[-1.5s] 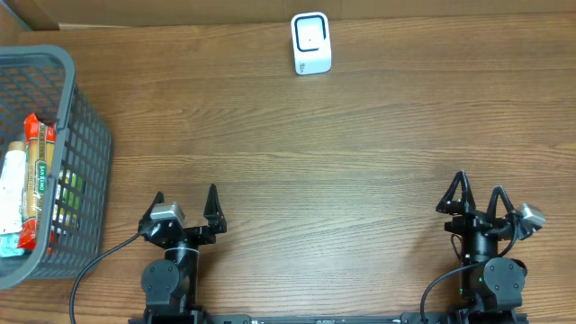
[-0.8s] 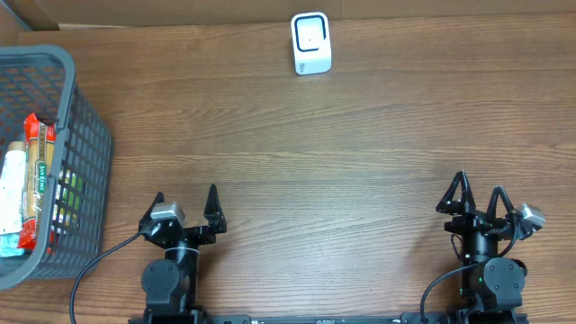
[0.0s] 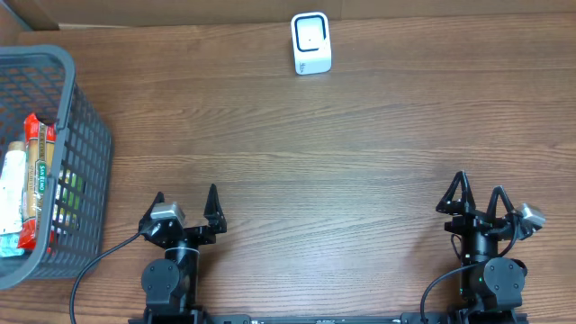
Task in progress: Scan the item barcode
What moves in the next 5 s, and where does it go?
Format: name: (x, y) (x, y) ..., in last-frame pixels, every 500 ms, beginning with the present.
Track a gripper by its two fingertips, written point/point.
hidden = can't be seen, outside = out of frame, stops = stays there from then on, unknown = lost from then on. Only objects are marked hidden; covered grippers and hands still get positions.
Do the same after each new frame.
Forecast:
left gripper: (159, 193)/(213, 184) (159, 193)/(213, 184) (159, 193)/(213, 184) (161, 192)/(215, 185) (163, 191)/(217, 185) (169, 181)/(215, 183) (190, 139)/(202, 171) (205, 111)/(202, 145) (121, 102)/(126, 128) (32, 101)/(47, 124) outside
right gripper: (462, 171)/(500, 186) (462, 171)/(500, 186) (462, 171)/(500, 186) (454, 173)/(494, 184) (446, 175)/(489, 182) (436, 168)/(477, 177) (423, 125)/(439, 157) (407, 97)/(418, 134) (401, 91)/(415, 126) stops

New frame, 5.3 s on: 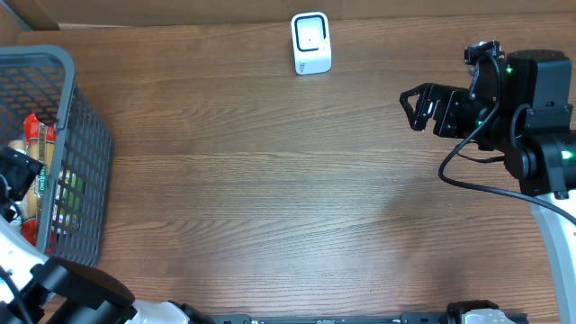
green snack pouch: (68, 198) (68, 198) (70, 199) (74, 202) (91, 151) (108, 100) (152, 93) (214, 115) (276, 138) (301, 166) (305, 172)
left gripper: (20, 155)/(40, 169) (37, 162)/(54, 181) (48, 170)/(62, 188) (56, 180)/(67, 193) (85, 132)/(91, 154) (114, 84)/(115, 116) (159, 79)/(162, 107) (215, 102)/(226, 117) (270, 126)/(290, 128) (285, 144)/(315, 145) (169, 62)/(179, 86)

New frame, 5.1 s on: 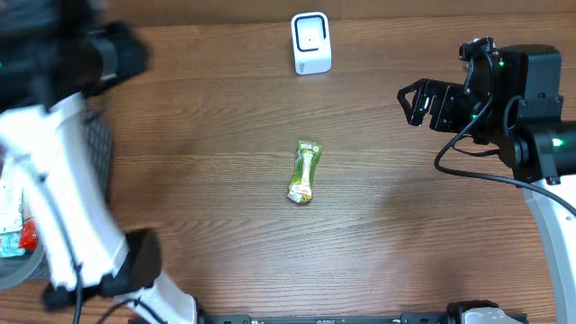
orange spaghetti packet: (37, 182) (37, 182) (37, 182) (37, 182) (37, 182) (38, 181) (42, 181) (45, 180) (45, 156) (36, 137) (125, 125)
left gripper: (140, 40)/(144, 70) outside outside (6, 146)/(20, 165) (16, 149)/(36, 170) (20, 150)/(41, 167) (26, 157)/(48, 162) (32, 164)/(56, 157) (29, 152)/(51, 141) (23, 140)/(48, 128) (114, 126)/(139, 118)

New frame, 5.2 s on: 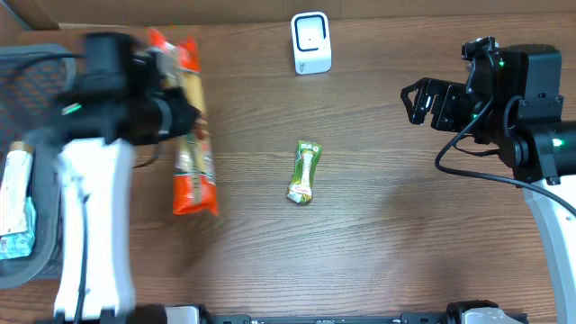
orange spaghetti packet: (187, 122) (253, 152) stops
white tube with gold cap: (15, 188) (15, 188) (15, 188) (15, 188) (15, 188) (15, 188) (15, 188) (15, 188) hidden hidden (128, 119)
teal wipes packet: (17, 230) (17, 230) (17, 230) (17, 230) hidden hidden hidden (20, 233) (24, 237) stops
left gripper: (176, 121)/(200, 115) (241, 144)/(263, 140) (221, 49)/(226, 73) (39, 110)/(44, 125) (6, 139)/(18, 146) (14, 158)/(34, 158) (19, 175)/(47, 170) (22, 183)/(48, 177) (17, 167)/(33, 168) (39, 134)/(55, 138) (122, 127)/(147, 121)

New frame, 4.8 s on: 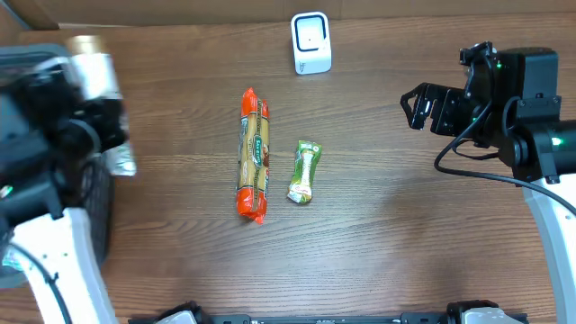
white tube with gold cap: (104, 106) (166, 139) (215, 160) (227, 161) stops
left gripper: (97, 119)/(124, 112) (159, 140)/(180, 135) (204, 145)/(227, 140) (174, 56)/(183, 84) (54, 122)/(61, 140) (16, 174)/(33, 186) (25, 190)/(49, 202) (25, 205)/(47, 213) (25, 221)/(43, 225) (94, 179)/(111, 181) (163, 136)/(179, 137)

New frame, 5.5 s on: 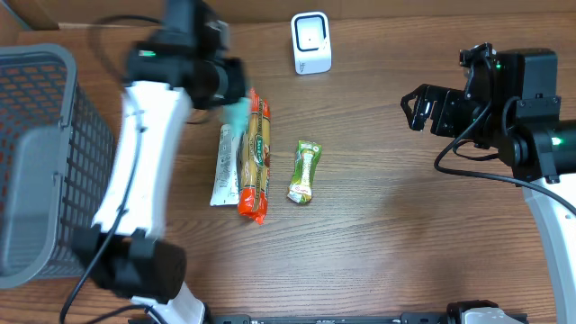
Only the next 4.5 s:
teal wipes packet: (236, 112) (304, 144) (345, 163) stops
left gripper: (232, 94)/(247, 94) (282, 125)/(311, 110) (302, 109)/(324, 111) (267, 77)/(267, 115) (260, 86)/(260, 118) (260, 83)/(261, 116) (233, 93)/(235, 133) (208, 120)/(212, 155) (205, 160)/(212, 192) (199, 176)/(209, 208)
right gripper: (401, 100)/(413, 130) (401, 101)/(413, 131) (397, 106)/(409, 132) (388, 113)/(400, 132) (387, 112)/(400, 132) (387, 112)/(400, 132) (387, 112)/(400, 131) (387, 112)/(400, 131) (383, 112)/(395, 131) (365, 116)/(379, 131)

